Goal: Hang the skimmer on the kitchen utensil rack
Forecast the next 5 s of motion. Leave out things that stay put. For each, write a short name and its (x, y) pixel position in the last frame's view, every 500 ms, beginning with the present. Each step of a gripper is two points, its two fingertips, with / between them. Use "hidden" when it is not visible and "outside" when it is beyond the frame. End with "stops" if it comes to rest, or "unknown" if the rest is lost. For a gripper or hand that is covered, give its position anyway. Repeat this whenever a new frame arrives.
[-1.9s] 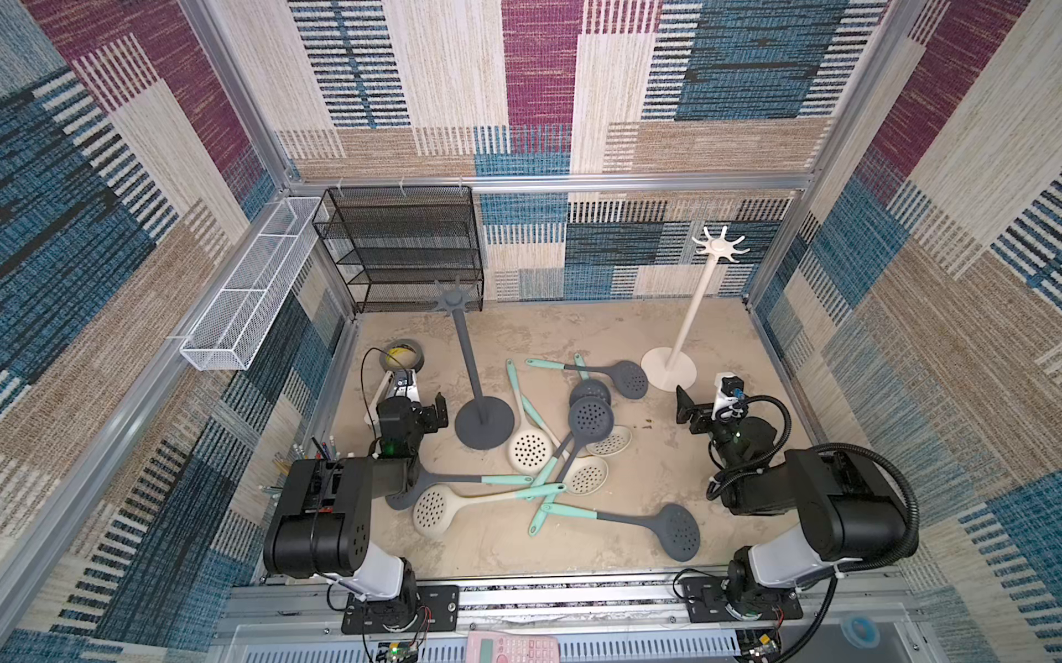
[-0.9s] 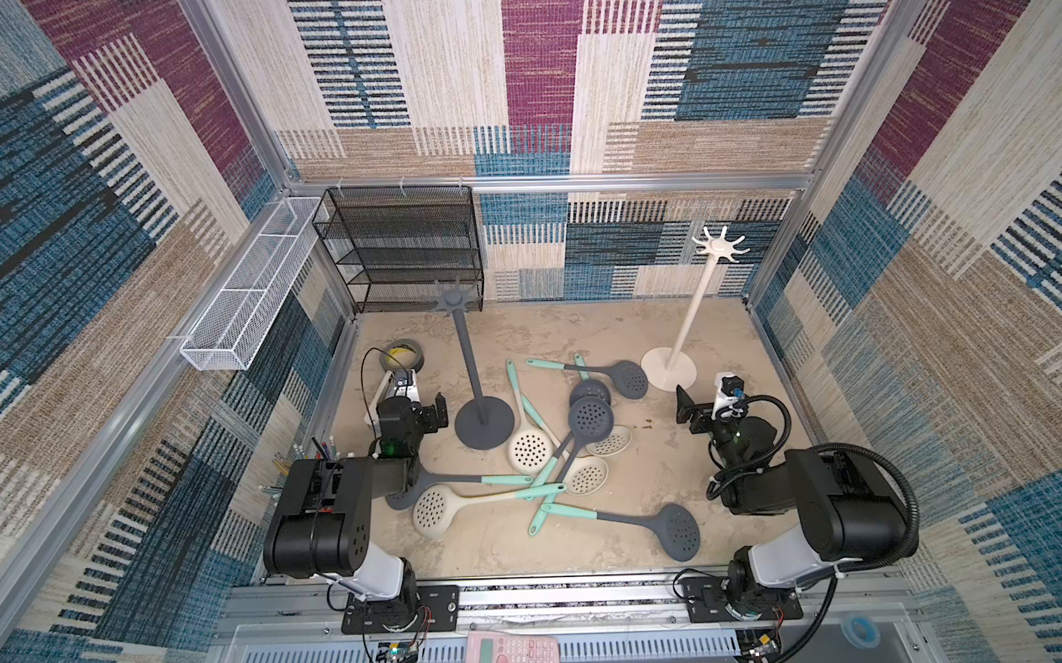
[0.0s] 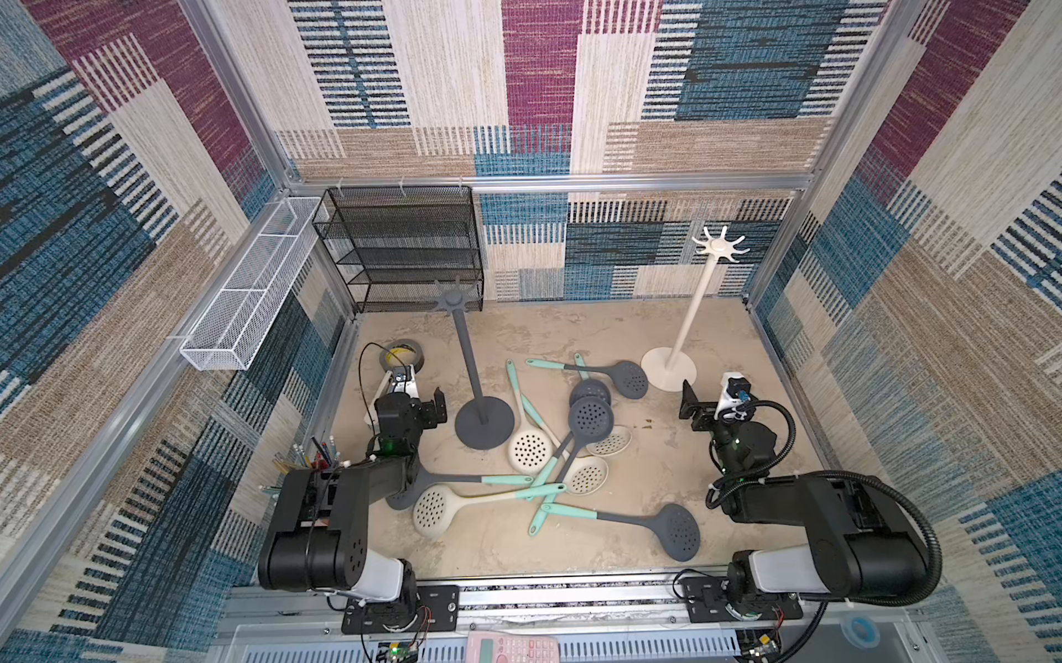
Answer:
dark gray utensil rack: (471, 370) (471, 370) (471, 370) (471, 370) (471, 370) (474, 367) (471, 351) (462, 329) (456, 321) stops
robot's left gripper: (396, 394)/(438, 391) (392, 368)/(435, 361) (408, 386)/(444, 379) (440, 389)/(469, 389) (455, 358)/(475, 363) (469, 348)/(473, 349) (466, 337)/(472, 340) (457, 311)/(464, 313) (447, 301)/(455, 303) (434, 306)/(457, 311) (442, 337)/(468, 340)
robot's right gripper: (687, 382)/(730, 382) (701, 370)/(744, 378) (687, 376)/(729, 379) (681, 378)/(721, 377) (679, 375)/(719, 374) (678, 373)/(719, 372) (679, 374)/(720, 373) (679, 374)/(720, 373) (678, 373)/(719, 373) (670, 367)/(710, 367) (647, 374)/(682, 374)

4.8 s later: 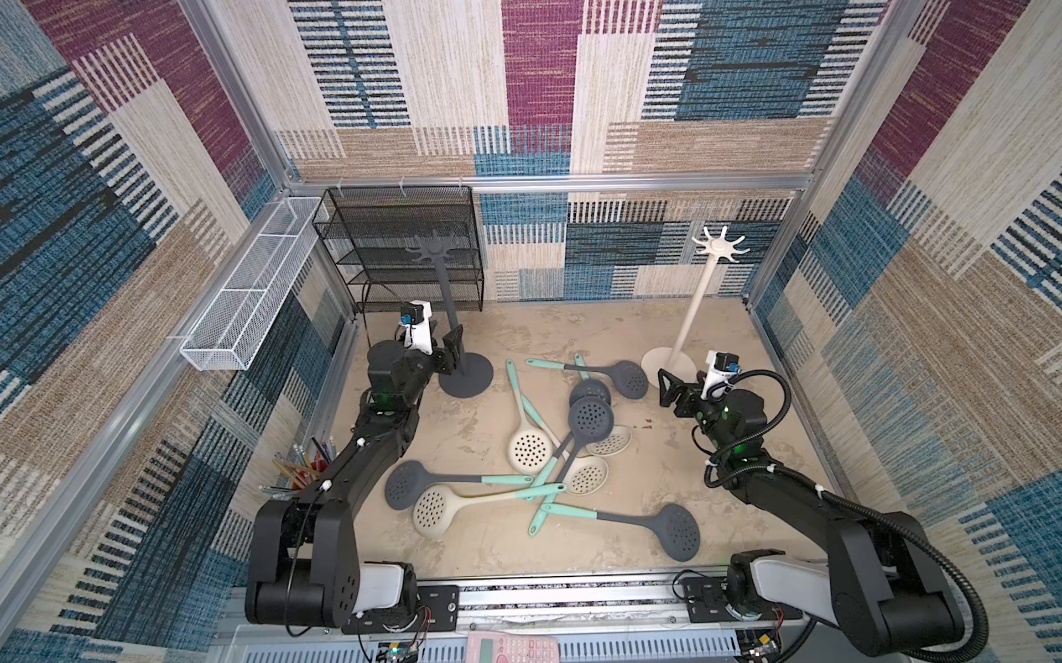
cream skimmer with mint handle: (524, 421) (524, 421) (524, 421) (524, 421) (524, 421) (521, 421) (524, 419) (526, 413) (537, 397) (575, 409) (606, 411)
robot's left gripper: (435, 323)/(461, 327) (452, 363)/(477, 365) (451, 404)/(475, 402) (457, 411)/(478, 408) (459, 411)/(480, 408) (460, 411)/(480, 407) (461, 411)/(481, 407) (462, 410)/(482, 406) (464, 411)/(484, 407) (492, 408)/(508, 409) (551, 407)/(562, 418)
robot's right gripper: (660, 371)/(696, 373) (625, 377)/(658, 373) (556, 379)/(585, 367) (516, 395)/(536, 385) (512, 403)/(527, 396) (511, 386)/(519, 383) (506, 386)/(522, 379) (509, 384)/(520, 379) (513, 360)/(516, 359) (545, 364)/(548, 362) (581, 356)/(583, 353)

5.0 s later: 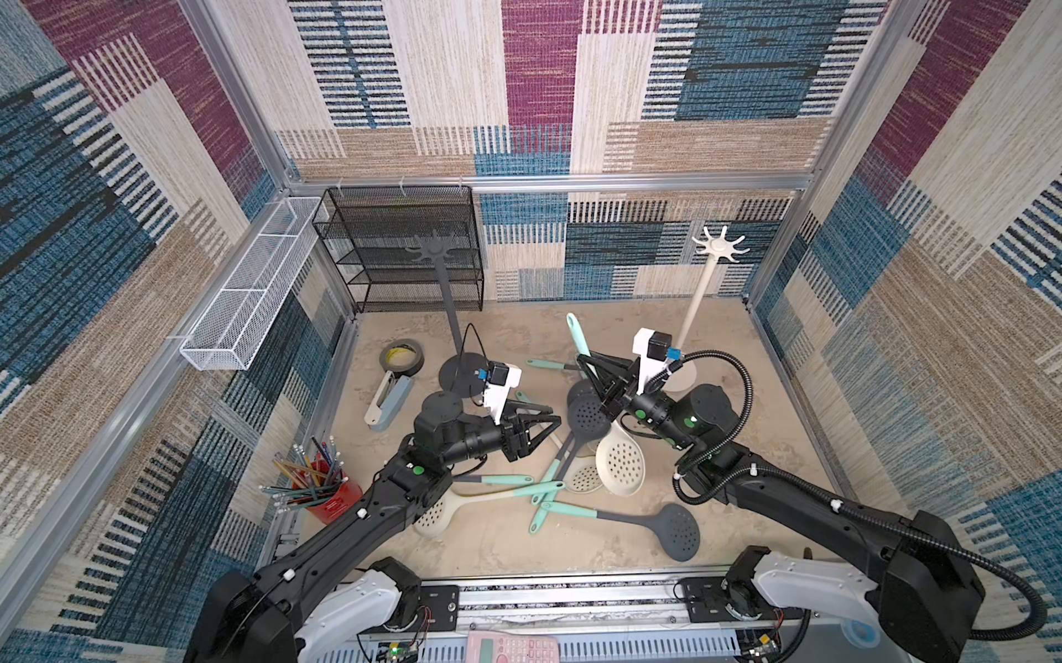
cream skimmer with mint handle: (606, 411) (609, 403) (603, 390) (601, 380) (566, 360) (538, 324) (527, 295) (503, 289) (487, 293) (477, 295) (470, 295)
robot's left gripper: (548, 409)/(559, 419) (588, 380)/(595, 394) (600, 375)/(604, 386) (602, 372)/(603, 375) (558, 356)/(561, 357) (536, 320)/(540, 320) (521, 291)/(524, 290) (495, 290)/(498, 289) (479, 298)/(482, 297) (472, 301)/(475, 300) (468, 303)/(471, 301)
robot's right gripper: (580, 357)/(582, 354) (587, 346)/(589, 344) (580, 334)/(581, 332) (581, 333)/(585, 327) (579, 342)/(603, 323) (569, 357)/(595, 335) (563, 358)/(586, 333) (562, 357)/(584, 331) stops

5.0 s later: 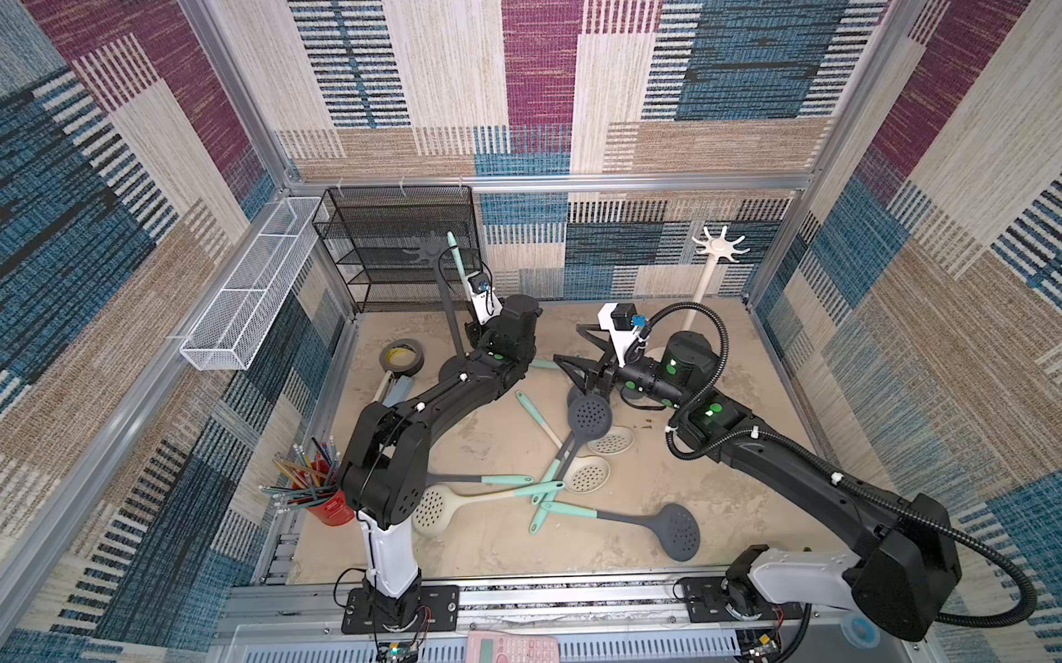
robot's left gripper: (468, 303)/(470, 302) (471, 303)/(474, 301) (475, 293)/(478, 292) (472, 298)/(475, 297) (470, 299)/(473, 298) (469, 301)/(472, 299) (468, 304)/(471, 303) (468, 307)/(471, 305) (463, 323)/(473, 318) (460, 374)/(487, 368) (469, 416)/(495, 415)
robot's right gripper: (555, 357)/(576, 329) (555, 357)/(576, 329) (555, 357)/(576, 329) (554, 358)/(576, 331) (554, 359)/(575, 332) (555, 360)/(576, 333) (555, 360)/(577, 333) (556, 360)/(579, 334) (550, 356)/(576, 334) (554, 375)/(581, 358) (555, 390)/(580, 376)

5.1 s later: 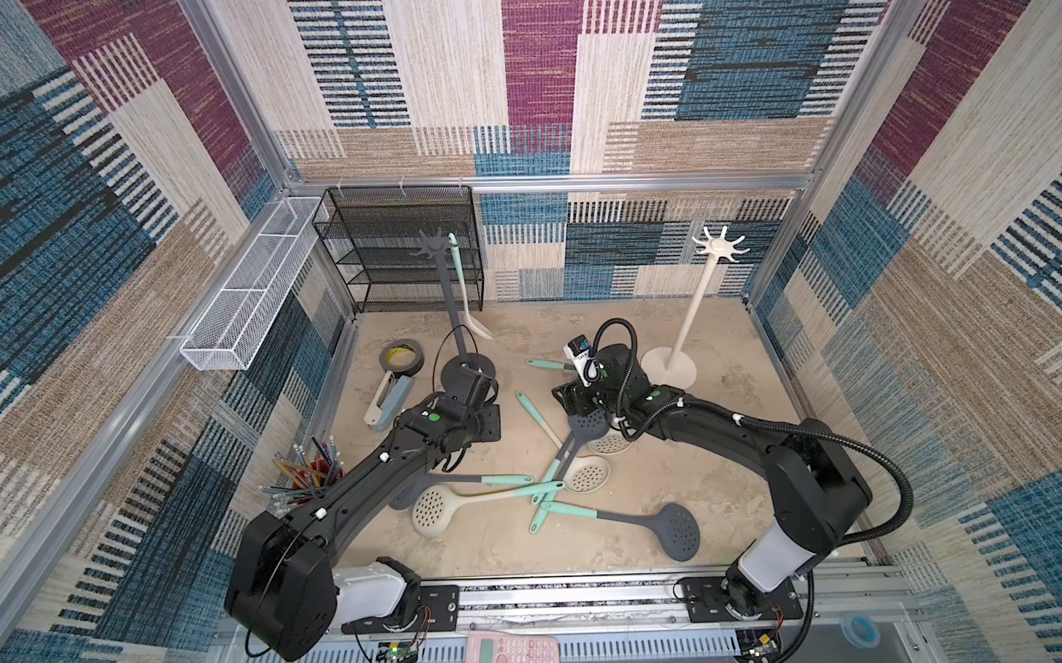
gray skimmer with mint handle: (596, 373) (596, 373) (596, 373) (594, 372) (591, 371) (591, 360) (601, 341) (601, 350) (589, 376) (584, 386) (581, 390)
robot's left gripper: (471, 421)/(497, 420) (481, 431)/(506, 433) (487, 436)/(512, 440) (486, 436)/(511, 440) (483, 432)/(509, 436) (485, 432)/(510, 437) (504, 424)/(525, 430) (528, 403)/(546, 411) (537, 395)/(552, 410) (545, 383)/(559, 402) (558, 374)/(568, 394)
robot's right gripper: (553, 392)/(578, 378) (551, 386)/(575, 371) (559, 376)/(577, 359) (564, 365)/(575, 348) (569, 360)/(571, 356) (571, 339)/(573, 336) (587, 315)/(590, 312) (591, 321)/(594, 318) (580, 349)/(583, 345) (576, 362)/(578, 358) (575, 362)/(576, 358)

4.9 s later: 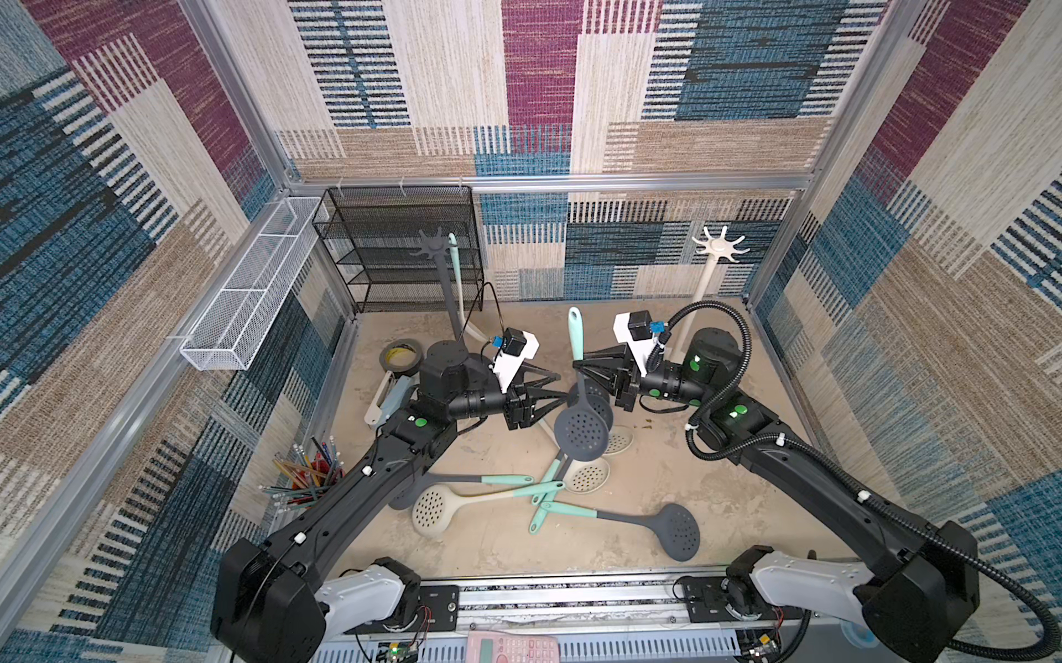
gray skimmer with mint handle: (581, 390) (580, 392) (578, 394) (578, 394) (582, 390) (579, 383) (570, 372) (564, 360) (550, 341) (530, 325) (509, 320)
robot's left gripper: (556, 376)/(567, 396) (562, 371)/(570, 391) (566, 365)/(573, 385) (571, 365)/(576, 384) (567, 366)/(572, 385) (571, 365)/(574, 383) (574, 361)/(576, 375) (570, 357)/(572, 360) (550, 336)/(553, 338) (521, 311)/(525, 312) (498, 313)/(502, 313)
robot's right gripper: (575, 363)/(576, 359) (577, 364)/(578, 360) (579, 366)/(580, 362) (574, 362)/(575, 358) (578, 359)/(579, 356) (579, 353)/(580, 349) (572, 340)/(572, 337) (567, 340)/(568, 331) (577, 342)/(594, 321) (580, 342)/(600, 322) (572, 341)/(591, 321)

